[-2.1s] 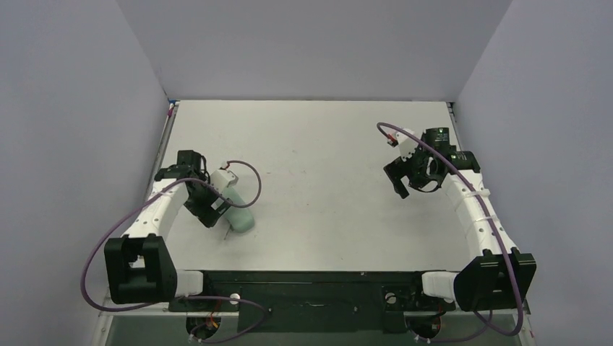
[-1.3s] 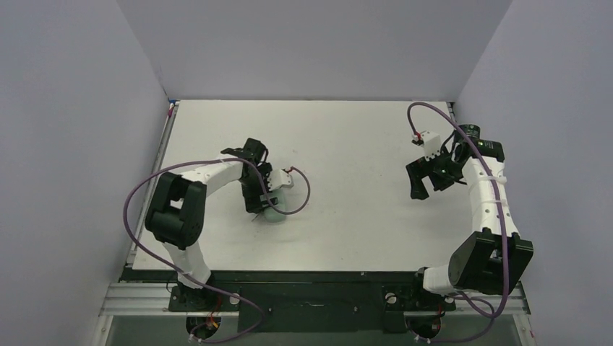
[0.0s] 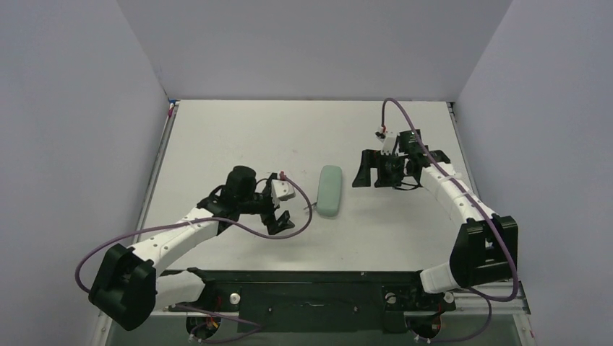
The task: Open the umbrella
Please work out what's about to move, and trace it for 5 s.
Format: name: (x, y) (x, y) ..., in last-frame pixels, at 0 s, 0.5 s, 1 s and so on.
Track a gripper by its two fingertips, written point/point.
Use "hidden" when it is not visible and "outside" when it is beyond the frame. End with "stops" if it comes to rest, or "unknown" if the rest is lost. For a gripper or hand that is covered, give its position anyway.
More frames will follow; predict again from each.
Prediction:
robot's left gripper: (288, 200)/(295, 224) (305, 217)/(308, 226) (307, 215)/(310, 221) (310, 215)/(312, 219) (315, 212)/(317, 216) (319, 216)/(319, 216) (328, 227)/(328, 227) (315, 216)/(315, 216) (311, 212)/(311, 212) stops
robot's right gripper: (353, 186)/(372, 187) (337, 182)/(352, 187) (327, 184)/(339, 190) (327, 187)/(336, 191) (328, 191)/(335, 194) (329, 191)/(336, 195) (333, 191)/(339, 196) (351, 195)/(366, 203) (365, 189)/(372, 169) (352, 202)/(341, 181) (354, 199)/(342, 181)

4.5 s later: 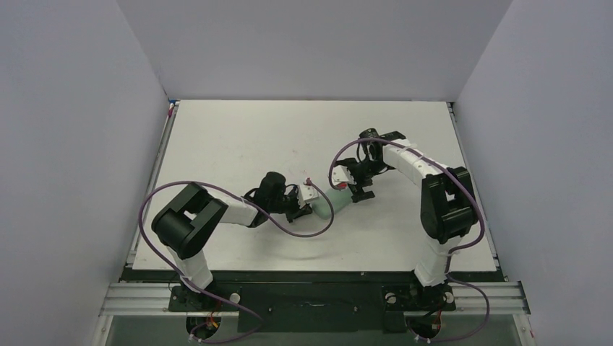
mint green zippered case: (337, 198) (338, 199) (340, 203) (341, 203) (342, 202) (344, 208) (346, 211) (346, 211) (345, 208) (343, 208) (339, 208)
robot's left gripper: (312, 212)/(312, 212) (313, 211)/(313, 211) (314, 217)/(314, 217) (317, 218)/(317, 218) (322, 225)/(322, 226) (308, 214)/(311, 223) (320, 216)/(321, 220) (321, 223)/(321, 223) (320, 216)/(320, 216) (319, 212)/(319, 212) (322, 219)/(322, 219)
robot's right gripper: (352, 202)/(340, 181) (354, 199)/(342, 182) (356, 201)/(348, 188) (358, 207)/(352, 194) (356, 207)/(353, 194) (361, 213)/(356, 201) (362, 214)/(357, 202) (361, 215)/(359, 202) (358, 217)/(360, 206) (353, 222)/(361, 212) (346, 221)/(355, 212)

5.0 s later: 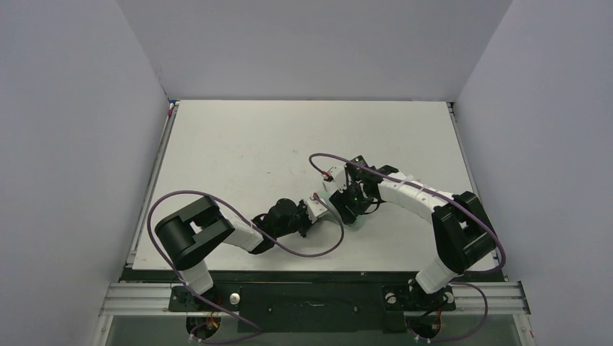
mint green zippered case: (339, 208) (331, 209) (329, 214) (325, 211) (325, 203) (329, 193) (335, 191) (339, 193) (343, 197) (346, 208) (344, 220)
robot's left gripper: (322, 219)/(322, 219) (329, 227)/(329, 227) (330, 233)/(330, 233) (324, 231)/(324, 231) (314, 225)/(314, 225) (324, 219)/(324, 219) (317, 216)/(317, 216) (316, 213)/(316, 213) stops
robot's right gripper: (345, 221)/(354, 212) (330, 218)/(345, 209) (320, 205)/(337, 196) (314, 213)/(323, 208) (317, 203)/(321, 203) (328, 185)/(333, 187) (345, 179)/(363, 185) (333, 172)/(347, 160) (332, 190)/(341, 177) (342, 199)/(350, 187) (344, 211)/(348, 196)

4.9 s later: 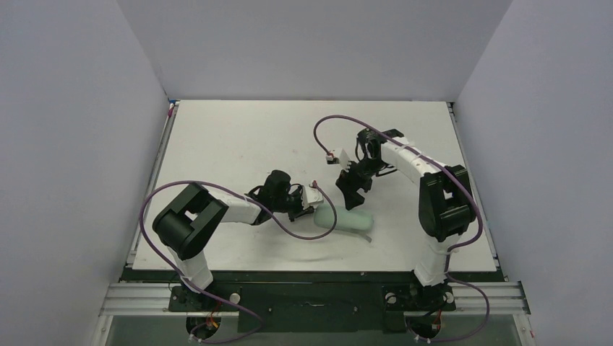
mint green zippered case: (344, 220) (344, 220) (343, 220) (342, 214) (334, 203) (332, 199) (329, 202) (323, 210) (322, 214) stops
robot's left gripper: (314, 211)/(314, 211) (314, 211)/(314, 211) (309, 217)/(309, 217) (313, 219)/(313, 219) (321, 217)/(321, 217) (320, 212)/(324, 227) (284, 181)/(297, 202) (266, 178)/(286, 182) (286, 203)/(301, 204) (286, 209)/(293, 208) (281, 206)/(289, 205)
robot's right gripper: (346, 209)/(351, 194) (334, 216)/(339, 209) (336, 213)/(337, 213) (335, 207)/(336, 207) (329, 196)/(330, 195) (327, 192)/(329, 191) (319, 197)/(326, 192) (310, 216)/(313, 212) (319, 230)/(324, 222) (322, 201)/(334, 190) (321, 209)/(333, 196)

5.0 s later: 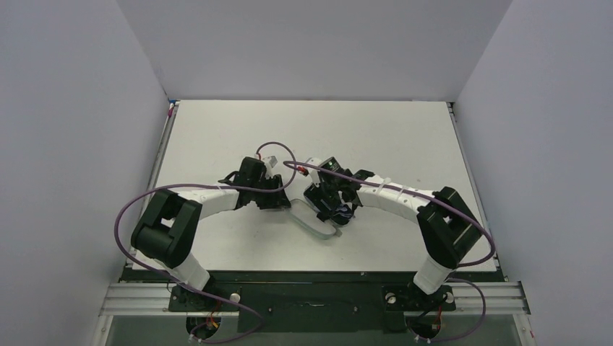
mint green zippered case: (319, 215) (330, 202) (371, 184) (409, 176) stops
lavender folding umbrella: (331, 205) (340, 196) (382, 182) (421, 164) (406, 134) (355, 106) (335, 103) (338, 95) (348, 80) (358, 66) (353, 85)
robot's left gripper: (282, 206)/(289, 205) (273, 201)/(287, 199) (261, 170)/(282, 171) (252, 162)/(274, 167) (252, 138)/(273, 146) (287, 129)/(301, 143) (320, 138)/(330, 155) (332, 142)/(334, 145) (337, 142)/(337, 142) (344, 163)/(344, 163) (314, 135)/(323, 150)
robot's right gripper: (321, 209)/(333, 196) (327, 200)/(328, 199) (381, 182)/(386, 180) (415, 164)/(421, 163) (401, 135)/(406, 134) (347, 101)/(351, 100) (327, 100)/(330, 100) (330, 94)/(333, 94) (343, 72)/(346, 72) (355, 49)/(359, 49) (349, 70)/(352, 69)

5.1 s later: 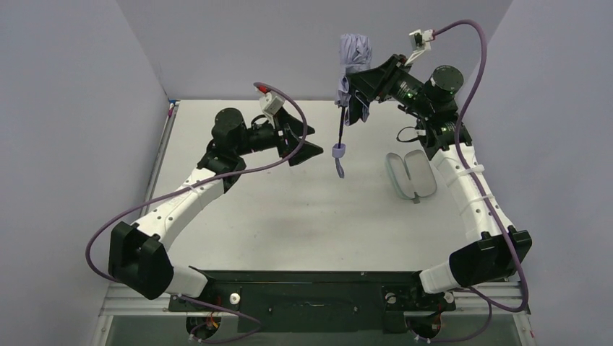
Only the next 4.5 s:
lavender folding umbrella: (351, 91) (343, 93) (339, 88) (350, 74) (363, 71) (369, 74) (363, 96) (350, 133) (342, 158) (339, 167)
robot's left gripper: (315, 131)/(323, 148) (334, 132)/(339, 142) (343, 142)/(344, 146) (342, 157)/(343, 161) (343, 176)/(344, 179) (349, 185)/(350, 188) (342, 181)/(347, 189) (313, 121)/(320, 135) (309, 97)/(317, 110) (331, 100)/(334, 108)
robot's right gripper: (346, 76)/(349, 76) (334, 85)/(337, 83) (330, 72)/(333, 71) (347, 42)/(350, 42) (368, 28)/(371, 29) (377, 26)/(380, 27) (373, 47)/(377, 48) (349, 89)/(352, 88) (328, 123)/(330, 120) (320, 132)/(322, 129)

